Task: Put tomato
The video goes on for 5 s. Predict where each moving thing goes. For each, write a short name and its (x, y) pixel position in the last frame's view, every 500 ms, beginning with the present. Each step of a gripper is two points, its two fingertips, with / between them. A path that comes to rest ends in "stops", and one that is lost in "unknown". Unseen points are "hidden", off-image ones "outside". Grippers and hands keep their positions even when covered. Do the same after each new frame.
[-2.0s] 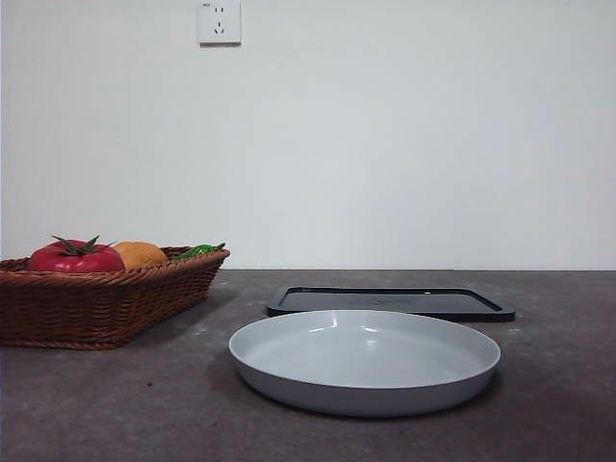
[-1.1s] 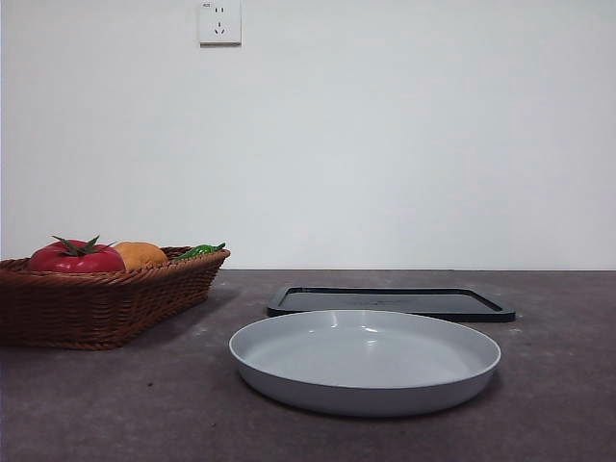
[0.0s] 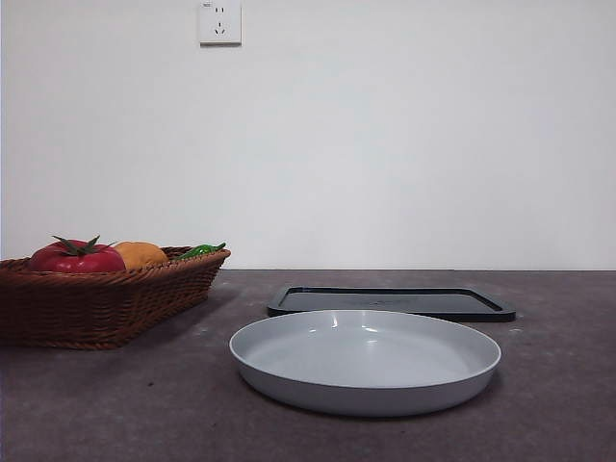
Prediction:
red tomato: (77, 281) (77, 281) (77, 281) (77, 281) (68, 283) (139, 140) (306, 184) (343, 302) (348, 319) (351, 320) (354, 320)
left gripper: outside outside (27, 205)/(115, 183) (51, 273)/(131, 261) (41, 288)/(118, 287) (104, 145)/(184, 135) (271, 193)/(356, 177) (309, 299)/(396, 303) (313, 313)/(403, 323) (303, 312)/(402, 319) (186, 133)/(268, 96)

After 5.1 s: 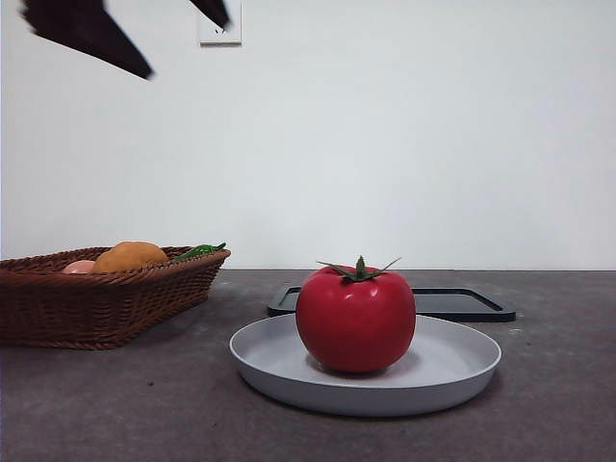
red tomato: (355, 320) (365, 316) (361, 319) (359, 318) (365, 317) (361, 319) (370, 283) (388, 222) (380, 273) stops
left gripper: (150, 78)/(227, 28) (0, 77)/(6, 28) outside outside outside outside outside outside outside outside outside
right gripper: outside outside outside (369, 156)/(447, 201) (319, 242)/(399, 269) (314, 306)/(393, 309) (335, 283)/(403, 280) (361, 221)/(416, 220) (355, 275)/(404, 271) (348, 281)/(408, 280) (382, 132)/(452, 150)

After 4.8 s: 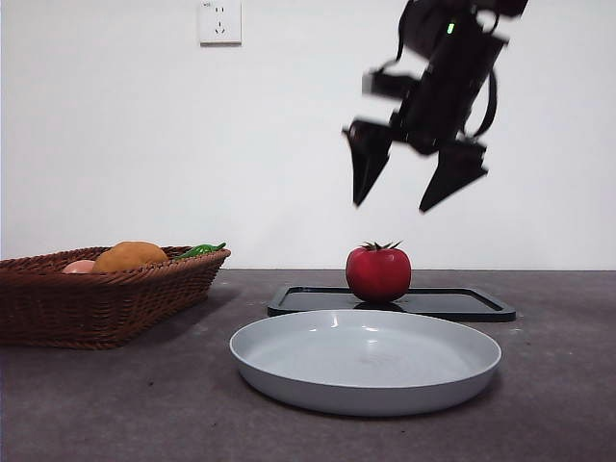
right gripper: (357, 205)/(423, 212) (424, 11)/(501, 48) outside outside outside outside outside outside outside outside outside

